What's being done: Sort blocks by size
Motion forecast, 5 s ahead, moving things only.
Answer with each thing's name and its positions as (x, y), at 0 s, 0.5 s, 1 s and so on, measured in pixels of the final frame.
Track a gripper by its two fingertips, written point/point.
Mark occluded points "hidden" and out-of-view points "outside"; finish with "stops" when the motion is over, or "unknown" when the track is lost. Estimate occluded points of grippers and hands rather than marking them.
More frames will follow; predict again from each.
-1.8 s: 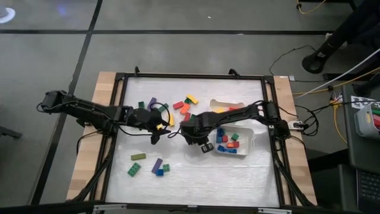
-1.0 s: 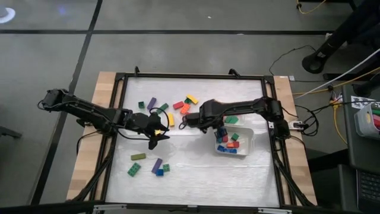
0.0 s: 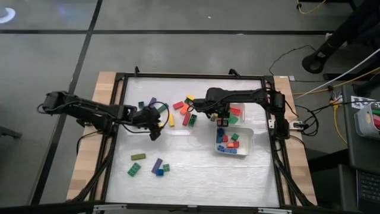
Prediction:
small blue block: hidden hidden hidden hidden hidden hidden hidden hidden (209, 133) (221, 141) (221, 143)
robot's left gripper: (161, 122)/(163, 127) (158, 120)/(161, 126) (152, 121)/(156, 126) (153, 119)/(156, 124) (154, 119)/(155, 125) (154, 118)/(155, 125) (155, 121)/(155, 127) (180, 123)/(181, 127) (214, 133)/(214, 138) (225, 136)/(225, 144) (195, 140)/(194, 148)
robot's right gripper: (227, 113)/(228, 109) (224, 112)/(225, 107) (228, 110)/(228, 102) (226, 109)/(227, 100) (226, 112)/(227, 103) (226, 112)/(227, 103) (221, 123)/(221, 114) (220, 133)/(220, 123) (222, 134)/(223, 123) (227, 131)/(230, 121) (205, 146)/(206, 136)

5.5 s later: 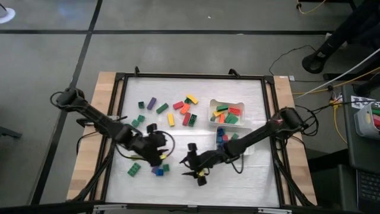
robot's left gripper: (168, 141)/(169, 149) (160, 142)/(162, 150) (160, 142)/(162, 150) (160, 142)/(162, 150) (160, 142)/(162, 150) (159, 146)/(161, 154) (160, 148)/(162, 156) (158, 152)/(160, 160) (157, 161)/(156, 169) (158, 169)/(157, 177) (156, 170)/(156, 178)
robot's right gripper: (181, 172)/(179, 162) (168, 176)/(166, 167) (166, 173)/(164, 163) (167, 170)/(166, 161) (167, 170)/(166, 164) (182, 164)/(180, 158) (214, 144)/(213, 137) (234, 141)/(235, 133) (237, 143)/(238, 134) (232, 144)/(233, 136) (231, 145)/(232, 136)

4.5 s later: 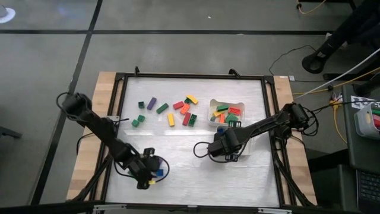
small blue block: (159, 172) (159, 172) (159, 172) (160, 173) (161, 174) (162, 174) (178, 165) (202, 149) (221, 147) (222, 148) hidden
robot's left gripper: (158, 169)/(157, 177) (156, 170)/(156, 178) (158, 166)/(158, 177) (160, 167)/(160, 178) (163, 167)/(162, 177) (168, 169)/(166, 178) (170, 169)/(169, 174) (206, 148)/(206, 153) (227, 136)/(227, 143) (213, 132)/(213, 141) (179, 129)/(180, 138)
robot's right gripper: (232, 144)/(233, 136) (231, 145)/(232, 136) (231, 145)/(232, 136) (230, 145)/(231, 136) (230, 145)/(231, 137) (230, 145)/(230, 137) (232, 144)/(232, 136) (234, 139)/(234, 130) (230, 136)/(231, 127) (222, 138)/(222, 129) (203, 127)/(202, 119)

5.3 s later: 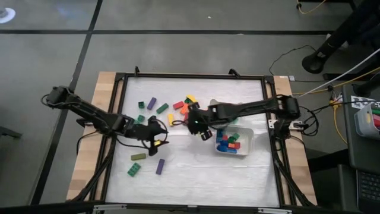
robot's left gripper: (169, 133)/(169, 142) (166, 133)/(167, 142) (166, 134)/(167, 142) (166, 134)/(167, 142) (156, 151)/(157, 157) (133, 171)/(137, 176) (123, 174)/(128, 178) (125, 172)/(131, 176) (132, 166)/(137, 171) (131, 168)/(137, 172) (133, 169)/(138, 175)
robot's right gripper: (193, 126)/(189, 119) (195, 120)/(191, 114) (194, 121)/(191, 115) (197, 124)/(193, 117) (197, 123)/(194, 119) (210, 121)/(208, 115) (222, 110)/(221, 104) (227, 116)/(227, 108) stops

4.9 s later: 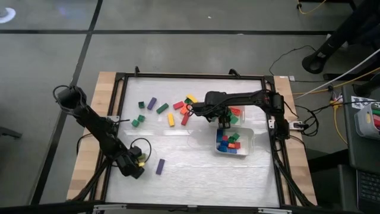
wide green studded brick: hidden hidden hidden (196, 113) (213, 105) hidden hidden (216, 107) stops
robot's left gripper: (133, 169)/(138, 174) (134, 169)/(137, 171) (164, 151)/(167, 154) (198, 111)/(200, 116) (215, 103)/(216, 108) (213, 101)/(216, 108) (182, 111)/(184, 119) (161, 127)/(161, 135) (157, 135)/(157, 143) (154, 136)/(154, 144) (150, 136)/(151, 142)
robot's right gripper: (228, 117)/(227, 108) (227, 113)/(227, 104) (227, 112)/(227, 103) (227, 113)/(227, 104) (226, 113)/(226, 104) (219, 115)/(219, 106) (199, 131)/(196, 122) (176, 151)/(171, 143) (169, 162)/(162, 155) (163, 166)/(156, 160) (164, 164)/(158, 158)

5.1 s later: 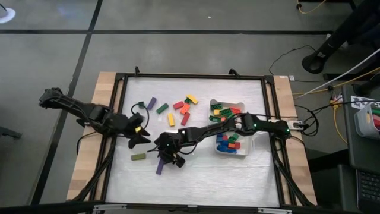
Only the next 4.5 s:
long purple block: (160, 166) (160, 166) (159, 168) (169, 154) hidden hidden hidden hidden (237, 118) (237, 118)
robot's left gripper: (150, 135)/(151, 141) (149, 135)/(150, 141) (149, 134)/(150, 141) (150, 134)/(150, 141) (150, 134)/(150, 141) (151, 135)/(152, 142) (156, 124)/(158, 132) (164, 116)/(167, 123) (168, 113)/(173, 118) (168, 116)/(174, 119)
robot's right gripper: (164, 164)/(158, 158) (166, 167)/(160, 161) (165, 167)/(162, 164) (172, 155)/(169, 151) (197, 129)/(195, 124) (218, 108)/(218, 104) (229, 112)/(230, 107) stops

